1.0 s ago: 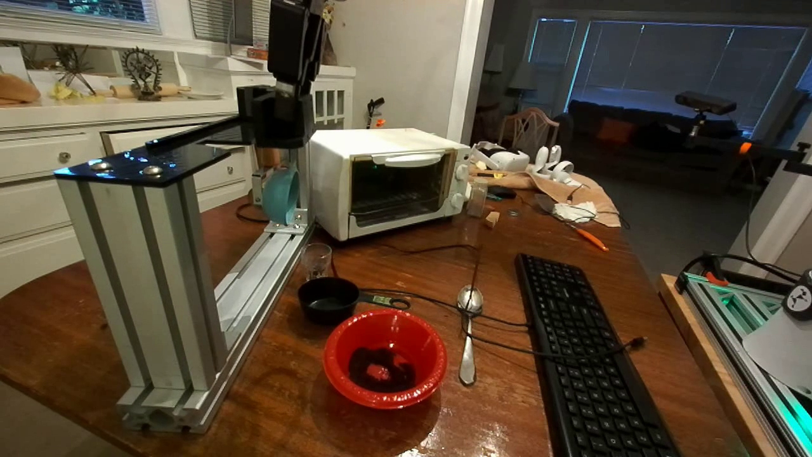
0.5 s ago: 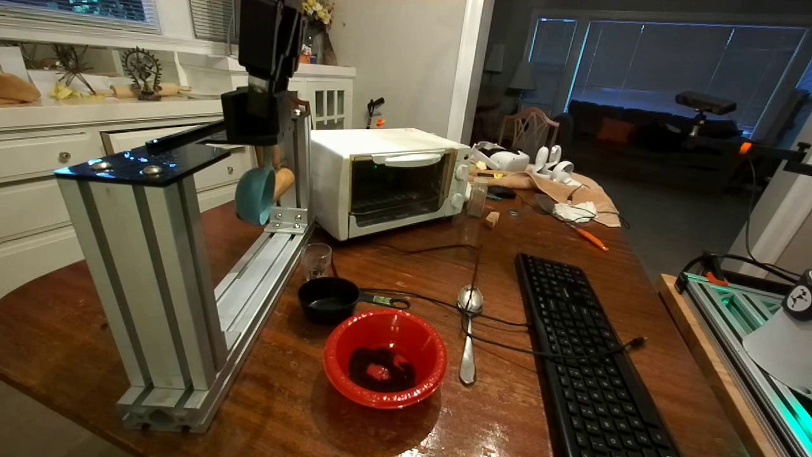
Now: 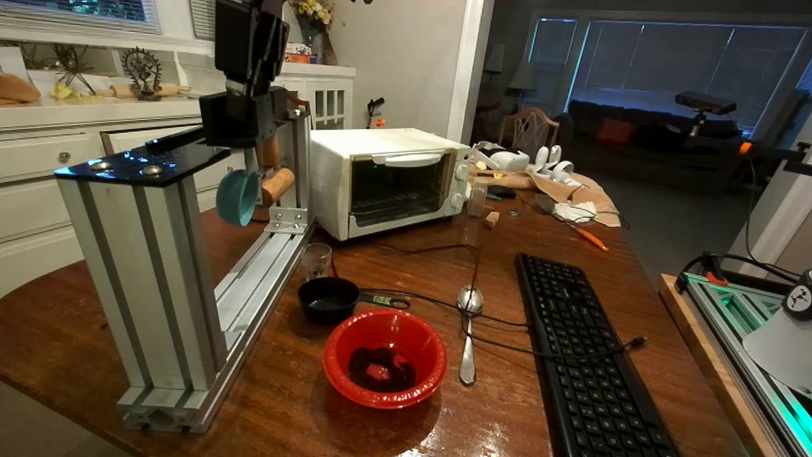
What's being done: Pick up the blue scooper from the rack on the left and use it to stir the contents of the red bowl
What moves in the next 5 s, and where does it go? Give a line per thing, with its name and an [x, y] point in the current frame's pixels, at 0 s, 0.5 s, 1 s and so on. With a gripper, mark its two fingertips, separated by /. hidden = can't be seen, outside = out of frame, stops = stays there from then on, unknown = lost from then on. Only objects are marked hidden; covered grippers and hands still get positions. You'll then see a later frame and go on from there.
blue scooper with black block handle: [237, 154] [235, 158] [223, 158] [212, 158] stops
gripper: [255, 112]/[239, 119] [254, 116]/[238, 123] [242, 117]/[224, 123] [232, 116]/[212, 122] [219, 116]/[198, 122] [224, 116]/[205, 123] [228, 117]/[210, 123] [226, 117]/[208, 124] [228, 122]/[200, 135] [216, 93]/[185, 102] [227, 29]/[194, 32]

